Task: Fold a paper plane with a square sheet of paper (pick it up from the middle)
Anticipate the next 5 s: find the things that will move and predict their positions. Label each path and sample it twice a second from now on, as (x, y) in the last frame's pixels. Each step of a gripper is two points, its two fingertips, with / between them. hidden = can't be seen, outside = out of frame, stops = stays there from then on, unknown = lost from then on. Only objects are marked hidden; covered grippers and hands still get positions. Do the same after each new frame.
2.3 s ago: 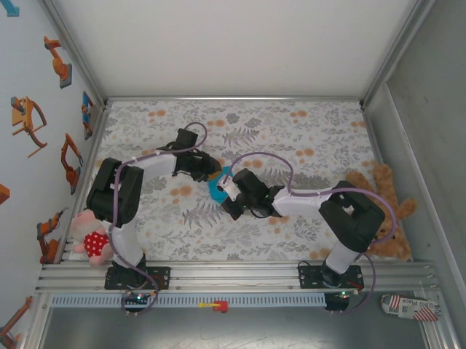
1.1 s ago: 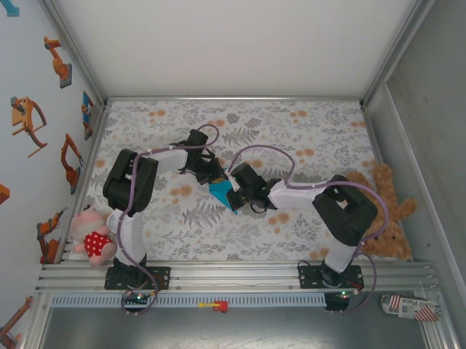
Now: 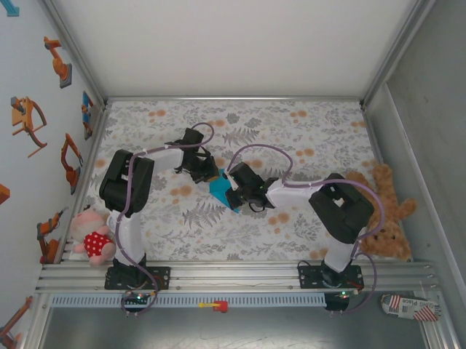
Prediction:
robot's left gripper: (218, 178)/(219, 177) (218, 178)/(219, 177) (218, 178)/(219, 177) (218, 178)/(219, 177) (218, 178)/(219, 177) (218, 178)/(219, 177) (218, 178)/(219, 177) (218, 178)/(220, 177) (210, 178)/(212, 177) (221, 188)/(222, 187) (223, 194)/(224, 193)

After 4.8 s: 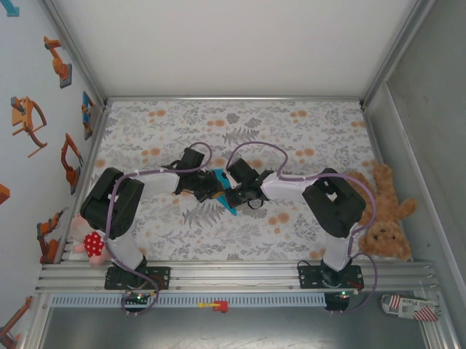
robot's left gripper: (223, 192)/(224, 192) (222, 197)/(223, 196) (222, 198)/(222, 197) (219, 186)/(220, 185) (215, 179)/(216, 179) (215, 179)/(216, 179) (215, 179)/(216, 179) (213, 173)/(215, 172) (222, 191)/(223, 190) (223, 196)/(224, 195) (222, 198)/(223, 198)

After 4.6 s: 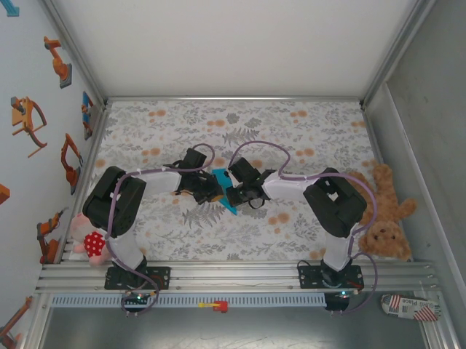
robot's right gripper: (230, 198)/(230, 198) (230, 198)/(230, 198) (229, 195)/(235, 194) (228, 196)/(228, 196) (226, 204)/(226, 204) (225, 205)/(225, 205) (224, 206)/(225, 206) (224, 206)/(224, 206) (225, 206)/(226, 206) (228, 209)/(228, 209) (234, 214)/(235, 214)

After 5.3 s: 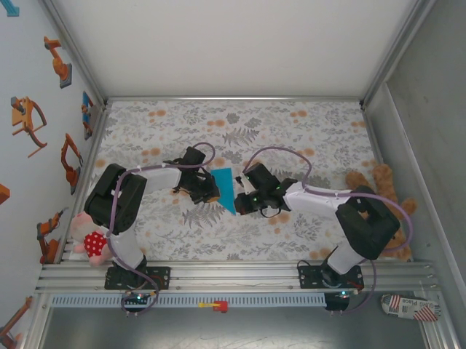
robot's left gripper: (217, 198)/(218, 197) (217, 198)/(218, 197) (213, 194)/(215, 193) (201, 184)/(203, 183) (218, 184)/(220, 184) (218, 186)/(218, 185) (218, 186)/(218, 186) (217, 185)/(218, 184) (205, 177)/(212, 173) (204, 186)/(210, 181) (207, 187)/(212, 183)
robot's right gripper: (236, 207)/(236, 207) (227, 205)/(227, 205) (228, 206)/(229, 206) (229, 204)/(229, 204) (228, 199)/(228, 199) (225, 196)/(225, 196) (223, 197)/(223, 197) (238, 208)/(238, 208) (222, 185)/(223, 185) (226, 188)/(228, 189) (227, 189)/(229, 189)

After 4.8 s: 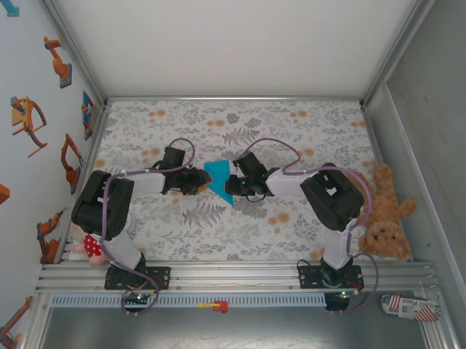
robot's left gripper: (207, 186)/(211, 182) (209, 186)/(213, 182) (215, 182)/(219, 178) (216, 183)/(217, 182) (216, 178)/(217, 178) (216, 178)/(217, 177) (216, 178)/(217, 177) (213, 177)/(214, 176) (213, 177)/(214, 176) (213, 177)/(214, 176) (199, 169)/(204, 164)

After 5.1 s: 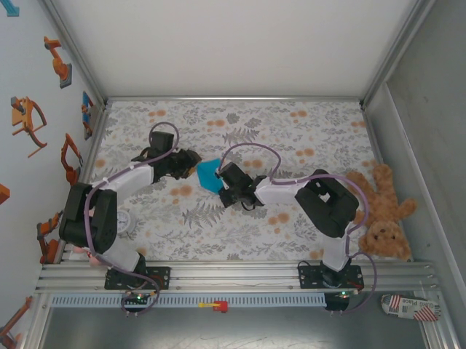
robot's left gripper: (196, 167)/(201, 161) (196, 182)/(201, 177) (209, 185)/(214, 181) (212, 184)/(217, 180) (214, 184)/(219, 179) (213, 186)/(220, 181) (212, 187)/(221, 181) (212, 186)/(222, 180) (212, 169)/(220, 164) (220, 175)/(222, 173) (222, 176)/(224, 175)

